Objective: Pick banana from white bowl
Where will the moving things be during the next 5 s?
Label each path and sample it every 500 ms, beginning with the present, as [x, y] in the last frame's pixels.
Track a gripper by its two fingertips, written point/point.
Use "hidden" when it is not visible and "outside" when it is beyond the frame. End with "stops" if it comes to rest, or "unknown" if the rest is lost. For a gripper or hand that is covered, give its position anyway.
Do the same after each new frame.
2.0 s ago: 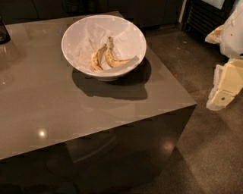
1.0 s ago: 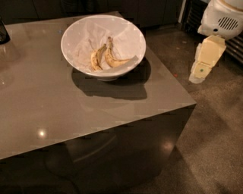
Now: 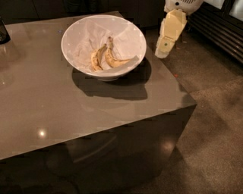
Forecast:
robot gripper with yellow fingers: [160, 56]/[166, 11] [155, 53]/[163, 9] [143, 48]/[152, 7] [133, 44]/[143, 6] [128, 46]/[138, 9] [125, 48]/[134, 14] [122, 50]/[129, 17] [119, 54]/[125, 22] [117, 57]/[121, 26] [117, 61]/[121, 30] [118, 64]/[121, 34]

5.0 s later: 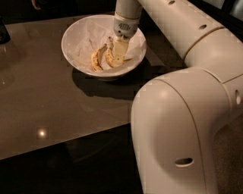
spotted yellow banana: [113, 59] [113, 59] [113, 59] [112, 58] [112, 58] [112, 59] [112, 59] [113, 56] [113, 54] [113, 50] [112, 46]
robot gripper with yellow fingers: [118, 64]/[121, 34] [117, 66]/[120, 37] [116, 67]/[119, 41] [117, 68]/[119, 46] [117, 68]/[119, 50] [118, 67]/[119, 53] [118, 66]/[118, 57] [121, 63]/[121, 53] [124, 60]/[123, 50] [126, 57]/[125, 46] [128, 53]/[125, 41]

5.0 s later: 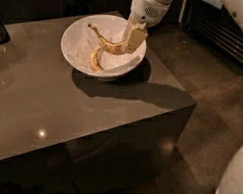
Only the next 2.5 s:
spotted yellow banana: [112, 46] [110, 46] [109, 45] [103, 50] [97, 54] [93, 58]
robot gripper with yellow fingers: [128, 53]/[125, 41] [127, 52]/[123, 40] [126, 52]/[121, 39] [122, 57]/[116, 43] [118, 62]/[110, 47] [116, 65]/[107, 50]

